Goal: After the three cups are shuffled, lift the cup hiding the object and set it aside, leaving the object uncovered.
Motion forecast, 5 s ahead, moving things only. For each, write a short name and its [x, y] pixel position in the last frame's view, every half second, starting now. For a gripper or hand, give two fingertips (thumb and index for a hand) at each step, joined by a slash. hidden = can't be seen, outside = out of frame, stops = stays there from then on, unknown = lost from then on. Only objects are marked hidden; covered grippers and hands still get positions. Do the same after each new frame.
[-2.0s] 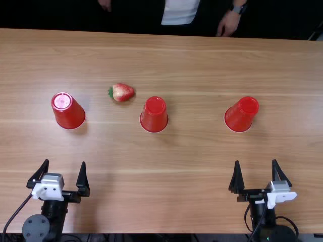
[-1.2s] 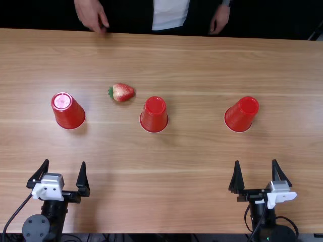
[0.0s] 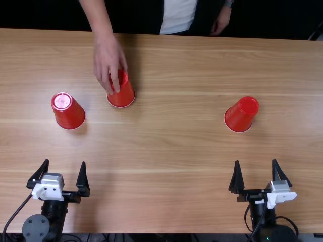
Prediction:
red plastic cup: [69, 111] [69, 111] [69, 111] [102, 115] [157, 122] [212, 128] [230, 119] stops
red plastic cup: [120, 89] [147, 105] [156, 113] [157, 116] [157, 116] [157, 116] [157, 116] [157, 116] [157, 116] [124, 115] [85, 114]
red plastic cup: [241, 114] [241, 114] [241, 114] [212, 111] [163, 106] [113, 101] [91, 106] [89, 108] [89, 108] [118, 111] [151, 115]
hand on the left: [126, 71]/[118, 91] [154, 88]/[148, 109] [147, 83]/[139, 102] [160, 85]/[153, 102] [192, 95]/[188, 112] [223, 106]/[224, 121] [234, 100]/[235, 112] [168, 52]/[170, 62] [104, 77]/[98, 94] [123, 85]/[121, 100] [154, 89]/[157, 101]
hand on the right: [213, 32]/[212, 35] [218, 25]/[218, 29] [222, 18]/[222, 22] [198, 27]/[195, 33] [154, 48]/[149, 56] [110, 69]/[103, 80] [88, 82]/[80, 95] [164, 51]/[162, 61] [159, 80]/[159, 99] [120, 80]/[121, 104] [77, 74]/[79, 104]

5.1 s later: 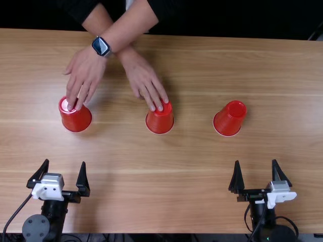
hand on the left: [163, 91]/[167, 102] [127, 52]/[127, 56] [96, 19]/[92, 17] [100, 25]/[95, 23] [101, 25]/[96, 23] [101, 26]/[96, 24] [100, 29]/[95, 26] stops
hand on the right: [65, 73]/[68, 103] [146, 40]/[148, 56] [216, 15]/[217, 18] [214, 35]/[220, 37] [208, 31]/[211, 34] [209, 25]/[212, 28] [208, 28]/[211, 31] stops
robot's left gripper: [50, 159]/[84, 162] [50, 159]/[84, 162] [50, 159]/[84, 162] [39, 157]/[78, 161] [26, 152]/[69, 154] [24, 144]/[67, 146] [33, 133]/[73, 135] [42, 119]/[78, 120] [45, 104]/[79, 106] [49, 102]/[82, 104] [53, 110]/[85, 111]
robot's right gripper: [237, 160]/[273, 159] [237, 160]/[273, 159] [237, 160]/[273, 159] [248, 161]/[288, 159] [256, 154]/[299, 152] [249, 141]/[289, 138] [241, 139]/[278, 136] [239, 137]/[275, 134] [236, 145]/[271, 143] stops

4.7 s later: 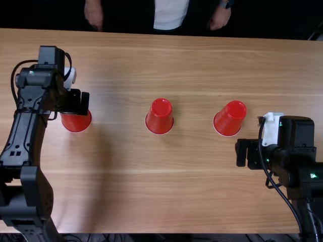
red plastic cup: [75, 114] [75, 114] [74, 115] [69, 103] [30, 100] [17, 125] [21, 136] [22, 139] [22, 139] hidden [22, 139]
robot's left gripper: [51, 106]/[83, 108] [55, 110]/[84, 111] [60, 111]/[80, 111] [55, 100]/[76, 101] [13, 102]/[36, 97] outside/[21, 119] [4, 139]/[27, 130] [1, 141]/[30, 130] [1, 112]/[37, 100] [48, 109]/[85, 107] [47, 125]/[84, 123]
robot's right gripper: [236, 145]/[270, 143] [236, 145]/[270, 143] [236, 145]/[270, 143] [236, 144]/[270, 142] [236, 143]/[270, 141] [235, 143]/[269, 141] [235, 143]/[269, 141] [235, 141]/[270, 140] [237, 138]/[272, 136] stops

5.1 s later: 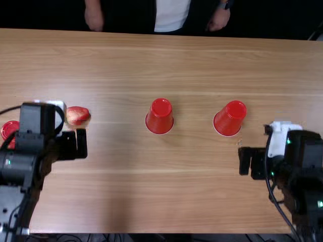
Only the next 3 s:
robot's left gripper: [45, 137]/[82, 135] [37, 155]/[73, 151] [38, 172]/[72, 167] [38, 162]/[73, 161] [46, 157]/[81, 160] [48, 161]/[82, 163] [48, 161]/[82, 163]
robot's right gripper: [239, 148]/[275, 146] [241, 169]/[277, 170] [240, 189]/[275, 190] [245, 182]/[281, 183] [252, 160]/[291, 159] [240, 160]/[274, 160] [240, 160]/[274, 160]

